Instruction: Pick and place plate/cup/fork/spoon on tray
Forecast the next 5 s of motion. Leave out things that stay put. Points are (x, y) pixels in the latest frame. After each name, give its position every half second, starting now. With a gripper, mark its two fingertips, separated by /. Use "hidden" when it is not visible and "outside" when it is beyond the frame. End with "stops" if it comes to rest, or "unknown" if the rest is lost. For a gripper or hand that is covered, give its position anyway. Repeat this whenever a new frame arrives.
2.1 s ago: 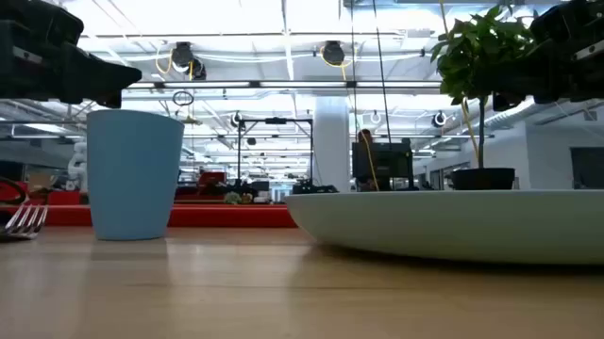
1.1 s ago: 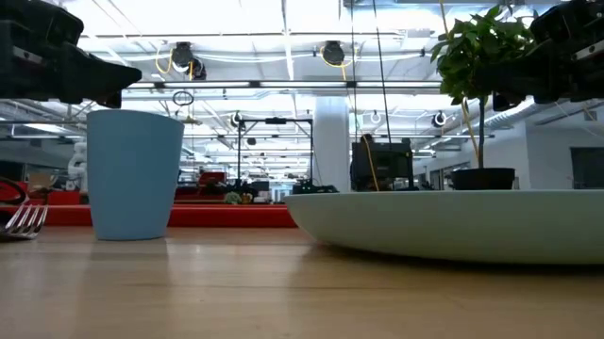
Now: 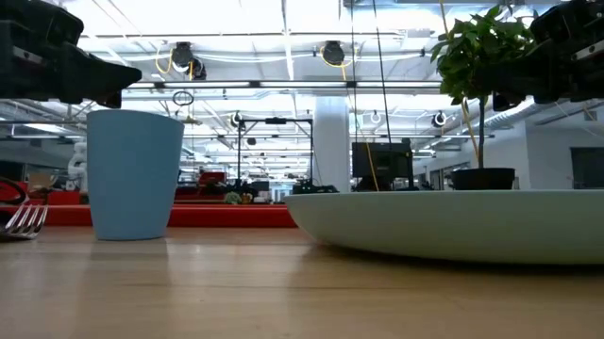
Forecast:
light blue cup: (134, 174) (134, 174) (134, 174) (134, 174) (134, 174) (134, 174) (134, 174) (134, 174) (133, 174) (133, 166) (151, 129)
robot's left gripper: (139, 76)/(138, 75) (141, 65)/(140, 65) outside outside outside outside outside (126, 51)/(78, 34) (114, 109)/(70, 108) (88, 142)/(77, 143) (117, 97)/(115, 97)
robot's right gripper: (475, 75)/(475, 75) (475, 75)/(475, 75) (475, 69)/(475, 69) (474, 56)/(474, 56) (475, 33)/(475, 33) outside (412, 18)/(412, 18) (414, 48)/(414, 48) (417, 44)/(417, 44) (418, 36)/(418, 36) (416, 32)/(416, 32)

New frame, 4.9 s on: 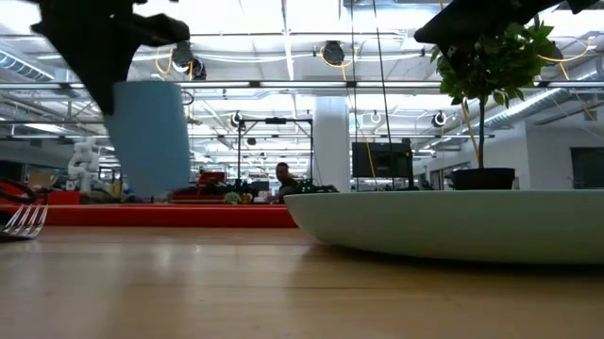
light blue cup: (149, 138) (160, 90) (153, 120) (145, 149) (138, 178) (140, 186) stops
robot's left gripper: (112, 111)/(110, 111) (140, 75)/(139, 75) (152, 96)/(151, 96) (143, 129)/(142, 129) (138, 164)/(138, 164) (140, 174)/(141, 175) (139, 163)/(140, 165) (161, 111)/(163, 111) (208, 62)/(208, 58) (203, 64)/(199, 57) (194, 72)/(189, 66)
robot's right gripper: (416, 32)/(416, 32) (416, 32)/(416, 32) (416, 32)/(416, 32) (417, 33)/(417, 33) (417, 33)/(417, 33) (417, 33)/(417, 33) (416, 32)/(416, 32) (426, 34)/(421, 42) (563, 27)/(523, 57) outside outside

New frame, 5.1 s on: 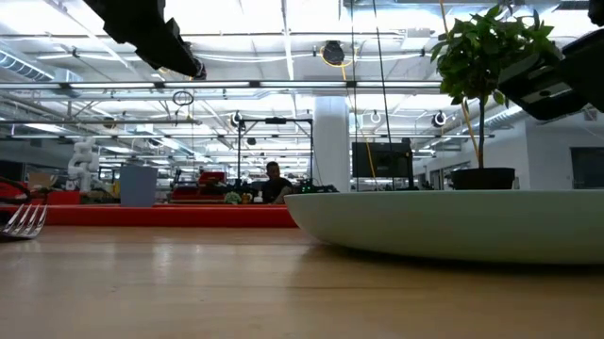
pale green plate: (472, 225) (471, 221) (466, 180) (430, 86) (317, 58) (253, 61) (210, 98) (196, 152) (190, 175) (185, 186) (183, 197)
robot's left gripper: (195, 74)/(190, 68) (193, 85)/(188, 79) (193, 86)/(188, 80) (177, 83)/(169, 77) (91, 115)/(75, 107) (29, 101)/(3, 85) outside outside (3, 76)/outside stops
robot's right gripper: outside outside outside (577, 12)/(577, 12) (389, 54)/(388, 54) (279, 62)/(279, 62) (217, 101)/(217, 101) (203, 170)/(203, 170) (200, 178)/(200, 178) (198, 183)/(198, 180) (198, 180)/(200, 175)

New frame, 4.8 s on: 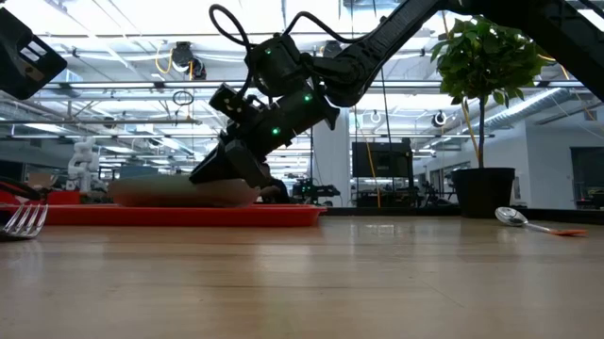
pale green plate: (183, 192) (183, 204) stops
fork with orange handle: (19, 226) (19, 226) (19, 226) (19, 226) (19, 226) (19, 226) (15, 227) (29, 232) (101, 208) (225, 162) (258, 155)
robot's left gripper: (3, 76)/outside (4, 75)/outside outside outside (2, 205)/outside (16, 203)/outside outside outside (93, 203)/(91, 204) (199, 175)/(197, 176) (243, 165)/(242, 166)
robot's right gripper: (196, 180)/(197, 176) (205, 177)/(207, 171) (302, 92)/(296, 97) (377, 27)/(362, 36) (401, 29)/(389, 42) (400, 29)/(388, 42) (400, 29)/(388, 42) (400, 29)/(388, 41) (369, 20)/(363, 31) (313, 51)/(317, 58) (282, 106)/(291, 106)

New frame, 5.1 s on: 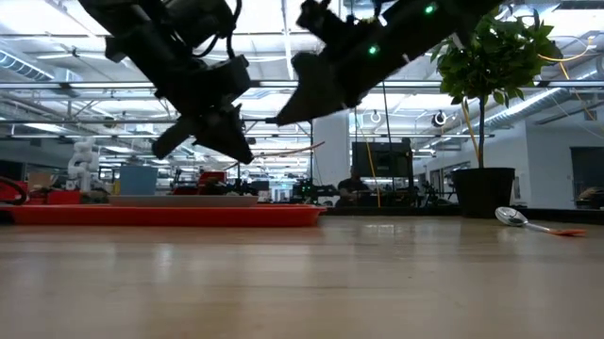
fork with orange handle: (262, 154) (263, 153) (263, 152) (263, 152) (263, 152) (263, 153) (269, 153) (262, 125) (268, 106) (278, 92) (287, 82)
robot's left gripper: (250, 161)/(250, 162) (251, 159)/(251, 160) (253, 157)/(252, 158) (253, 157)/(252, 159) (256, 155)/(255, 157) (263, 143)/(262, 145) (233, 80)/(233, 79) (239, 71)/(240, 69) (243, 67)/(246, 62) (285, 83)/(295, 71) (278, 85)/(290, 73)
robot's right gripper: (281, 121)/(290, 119) (283, 154)/(292, 149) (290, 160)/(295, 157) (286, 155)/(291, 151) (290, 156)/(291, 155) (290, 155)/(290, 155) (300, 158)/(300, 158) (275, 123)/(275, 123) (294, 120)/(294, 120) (295, 102)/(295, 102) (297, 87)/(297, 88)

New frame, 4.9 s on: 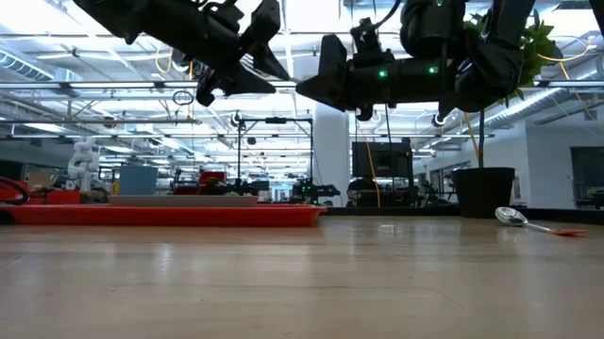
fork with orange handle: (287, 81) (288, 85) (289, 85) (289, 84) (295, 78) (304, 70) (309, 67) (314, 66) (317, 71) (323, 75) (324, 77)
robot's left gripper: (277, 89)/(289, 77) (282, 94)/(295, 82) (286, 101)/(298, 89) (286, 100)/(298, 87) (287, 93)/(299, 79) (291, 82)/(302, 68) (295, 58)/(305, 41) (310, 52)/(327, 26) (314, 59)/(327, 40) (319, 51)/(332, 36) (312, 55)/(326, 45)
robot's right gripper: (298, 89)/(298, 89) (297, 87)/(297, 87) (297, 92)/(297, 92) (297, 90)/(297, 90) (297, 87)/(297, 87) (299, 84)/(299, 84) (312, 88)/(312, 88) (309, 84)/(309, 84) (314, 89)/(314, 89) (321, 93)/(321, 93) (324, 97)/(324, 97)

